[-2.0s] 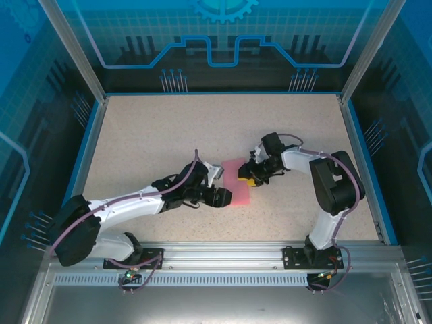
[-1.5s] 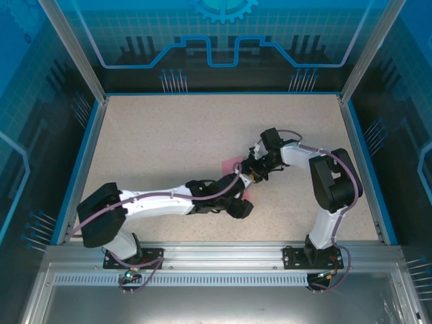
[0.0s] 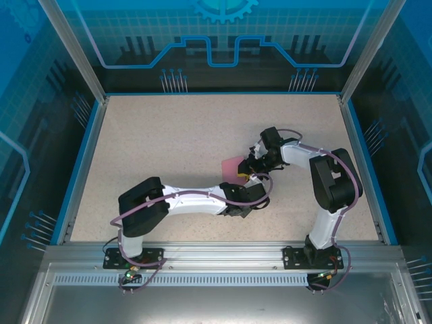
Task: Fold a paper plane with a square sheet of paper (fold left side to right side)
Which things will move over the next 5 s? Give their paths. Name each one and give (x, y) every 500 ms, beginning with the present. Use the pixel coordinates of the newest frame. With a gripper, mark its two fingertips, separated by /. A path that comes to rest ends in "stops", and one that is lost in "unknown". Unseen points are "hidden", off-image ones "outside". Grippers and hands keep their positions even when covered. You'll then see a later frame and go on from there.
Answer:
robot's left gripper: (241, 198)/(241, 198) (238, 194)/(238, 194) (230, 190)/(230, 190) (226, 187)/(226, 187) (224, 191)/(224, 191) (225, 189)/(225, 189) stops
robot's right gripper: (237, 176)/(243, 179) (240, 156)/(251, 162) (250, 183)/(256, 185) (247, 197)/(248, 197) (248, 198)/(249, 198) (248, 198)/(249, 198) (248, 198)/(249, 198) (247, 198)/(249, 199) (247, 198)/(249, 199) (247, 197)/(248, 197) (236, 182)/(237, 182)

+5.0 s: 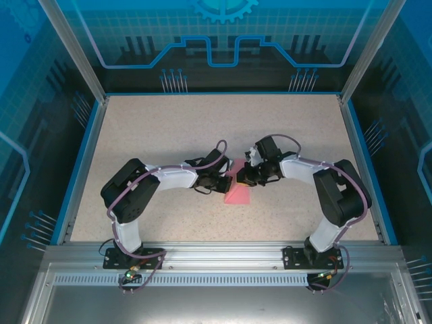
robot's left gripper: (227, 187)/(227, 187) (227, 187)/(227, 187) (227, 188)/(227, 188) (226, 188)/(229, 188) (227, 184)/(231, 185) (231, 198)/(235, 199) (228, 201)/(233, 201) (227, 203)/(229, 203) (222, 206)/(223, 206) (229, 201)/(230, 201) (230, 201)/(230, 201)

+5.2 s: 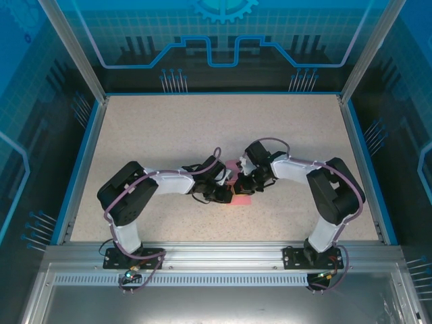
robot's right gripper: (235, 194)/(235, 194) (235, 196)/(235, 196) (239, 193)/(239, 193) (249, 186)/(249, 186) (256, 179)/(256, 179) (244, 184)/(244, 184) (249, 183)/(249, 183) (258, 179)/(258, 179) (244, 185)/(244, 185) stops

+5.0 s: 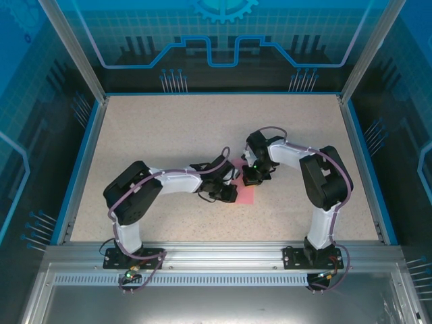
pink sheet of paper: (242, 181) (242, 181) (242, 181) (242, 181) (242, 180) (242, 174) (243, 147) (231, 129) (222, 137) (214, 150) (206, 163)
robot's left gripper: (233, 200)/(234, 200) (219, 204)/(222, 204) (223, 183)/(233, 183) (231, 181)/(236, 181) (232, 182)/(233, 182) (222, 175)/(231, 175) (204, 148)/(215, 143) (217, 140)/(222, 136) (220, 137)/(221, 136) (214, 153)/(215, 153) (204, 169)/(204, 169)
robot's right gripper: (247, 186)/(247, 186) (245, 185)/(247, 185) (252, 176)/(263, 178) (249, 179)/(259, 183) (244, 183)/(252, 187) (240, 179)/(240, 179) (246, 145)/(246, 145) (234, 131)/(234, 131) (229, 132)/(230, 132) (263, 133)/(275, 135) (293, 140)/(313, 147)

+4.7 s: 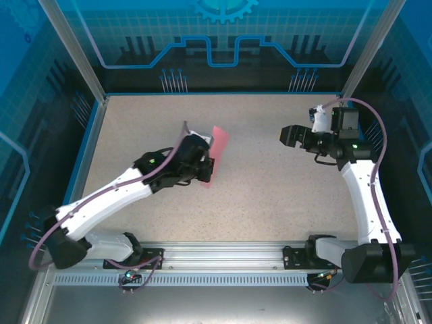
pink sheet of paper: (211, 156) (203, 168) (205, 186) (211, 187) (214, 187) stops
robot's left gripper: (209, 165)/(210, 165) (201, 174)/(202, 174) (208, 188)/(209, 188) (217, 192)/(222, 194) (220, 184)/(234, 186) (187, 175)/(205, 170) (186, 185)/(200, 176) (190, 189)/(203, 179) (193, 194)/(207, 185) (201, 193)/(210, 187) (204, 190)/(208, 187)
robot's right gripper: (281, 135)/(299, 139) (296, 142)/(316, 149) (296, 148)/(316, 155) (294, 151)/(312, 158) (290, 153)/(307, 161) (258, 165)/(277, 168) (232, 174)/(242, 174) (221, 169)/(226, 169) (221, 173)/(225, 173) stops

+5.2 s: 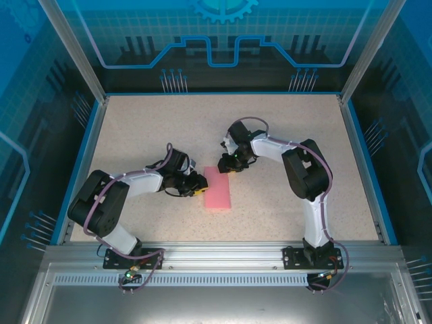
robot's left gripper: (204, 190)/(208, 188) (206, 192)/(209, 190) (208, 193)/(209, 192) (211, 190)/(211, 190) (210, 191)/(210, 191) (207, 191)/(211, 188) (204, 179)/(206, 177) (219, 175)/(220, 175) stops
robot's right gripper: (221, 172)/(226, 172) (221, 172)/(226, 172) (226, 172)/(238, 168) (216, 217)/(225, 202) (214, 207)/(217, 202) (216, 202)/(216, 202) (216, 203)/(216, 203) (216, 204)/(216, 204) (221, 195)/(221, 195) (228, 192)/(228, 192) (230, 191)/(230, 191)

